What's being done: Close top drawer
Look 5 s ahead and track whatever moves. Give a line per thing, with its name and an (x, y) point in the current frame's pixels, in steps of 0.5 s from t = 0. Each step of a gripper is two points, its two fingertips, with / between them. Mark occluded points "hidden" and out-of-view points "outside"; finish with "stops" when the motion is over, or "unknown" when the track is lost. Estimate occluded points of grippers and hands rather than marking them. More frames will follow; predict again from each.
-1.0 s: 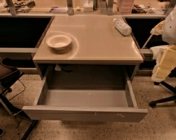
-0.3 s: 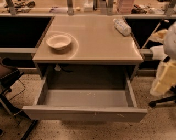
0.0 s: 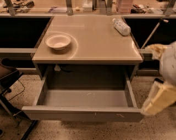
gray drawer: (86, 98) (86, 98) (86, 99) (86, 100) (86, 100) (86, 100) (86, 100) (86, 100) (86, 100) (86, 97) (86, 92)
white robot gripper with yellow fingers: (146, 48)/(144, 113) (123, 73)/(116, 130) (115, 93)/(105, 138) (115, 104)/(104, 139) (116, 100)/(105, 139) (121, 95)/(109, 139) (135, 91)/(118, 139) (130, 118)/(118, 139) (122, 133)/(112, 139) (117, 122)/(106, 139) (116, 110)/(104, 135)

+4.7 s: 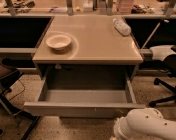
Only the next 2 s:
gray drawer: (86, 96) (86, 91) (86, 86) (86, 81) (87, 78)
white robot gripper with yellow fingers: (116, 118)/(105, 139) (117, 106)/(104, 132) (118, 93)/(103, 125) (114, 90)/(101, 121) (108, 88)/(95, 116)

